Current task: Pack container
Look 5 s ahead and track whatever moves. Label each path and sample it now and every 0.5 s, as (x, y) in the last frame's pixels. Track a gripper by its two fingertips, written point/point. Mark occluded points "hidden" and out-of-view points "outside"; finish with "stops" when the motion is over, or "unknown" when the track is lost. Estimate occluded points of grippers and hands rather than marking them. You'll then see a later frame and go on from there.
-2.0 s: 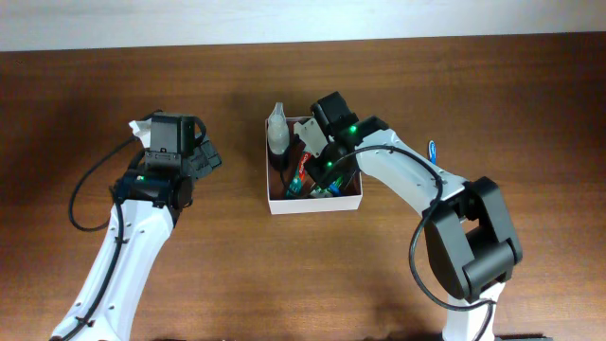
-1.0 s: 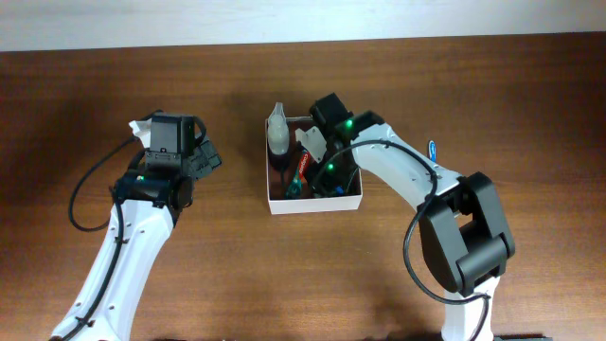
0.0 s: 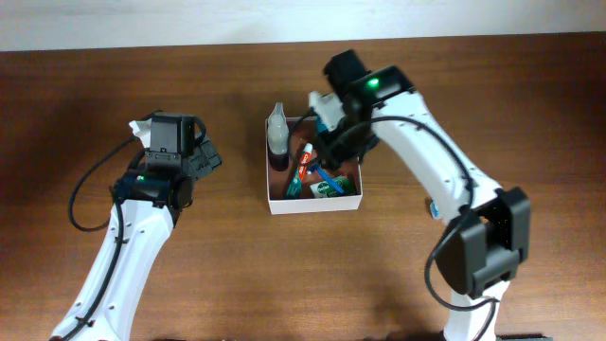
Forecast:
blue and white toothbrush: (434, 180) (434, 180) (434, 180) (434, 180) (434, 180) (433, 180) (431, 180) (432, 181) (423, 175) (392, 159) (353, 166)
robot's right gripper: (320, 166)/(342, 154) (382, 141)/(411, 136) (383, 171)/(421, 166) (390, 169)/(429, 165) (415, 174)/(445, 177) (423, 179)/(433, 180) (426, 179)/(430, 179) (428, 179)/(429, 179) (433, 161)/(434, 161) (389, 161)/(389, 161) (353, 169)/(354, 169)

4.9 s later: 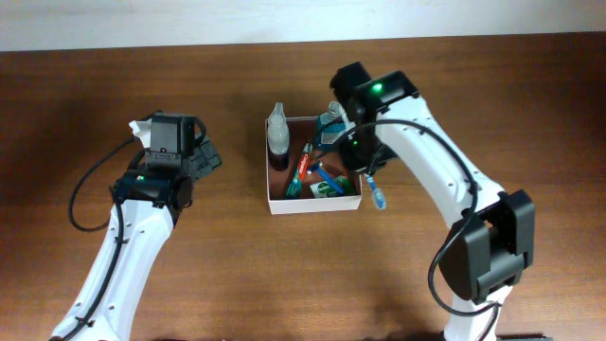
blue and white toothbrush: (361, 167) (320, 163) (316, 166) (313, 171) (311, 172) (310, 172) (306, 168) (299, 167) (292, 169) stops
blue razor: (326, 177) (326, 177) (326, 177) hidden hidden (340, 179) stops
robot's right gripper: (362, 170)/(363, 170) (319, 162)/(319, 162) (314, 170)/(315, 170) (313, 175)/(314, 174) (313, 175)/(313, 175) (316, 178)/(316, 178) (309, 167)/(310, 167) (306, 168)/(312, 164) (308, 174)/(316, 168) (320, 162)/(328, 157) (400, 147)/(404, 146)

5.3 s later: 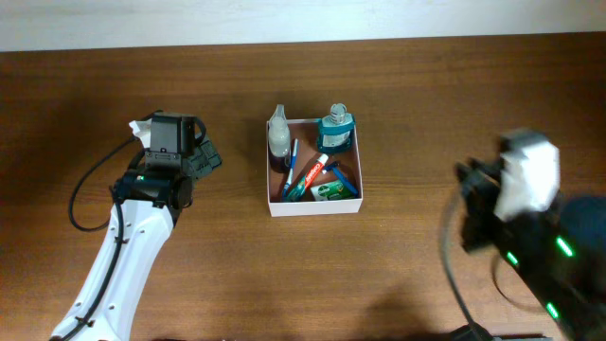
robot's right gripper: (463, 169)/(468, 168) (570, 258)/(586, 256) (586, 304)/outside outside (484, 282)/(548, 258) (419, 238)/(472, 214) (390, 214)/(437, 193) (391, 218)/(438, 199) (387, 224)/(433, 204) stops

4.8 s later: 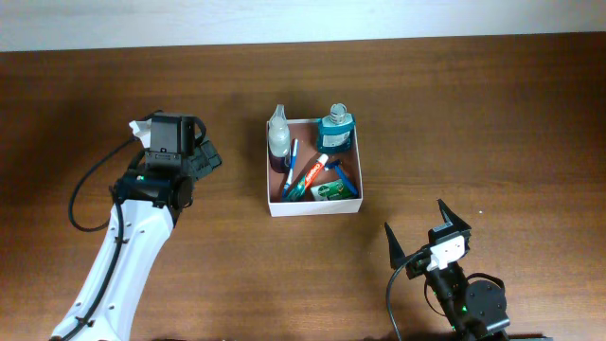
robot's left gripper: (159, 172)/(202, 148) (159, 172)/(202, 149) (157, 209)/(200, 184) (157, 227)/(195, 204) (145, 223)/(193, 209) (136, 227)/(187, 217) stops

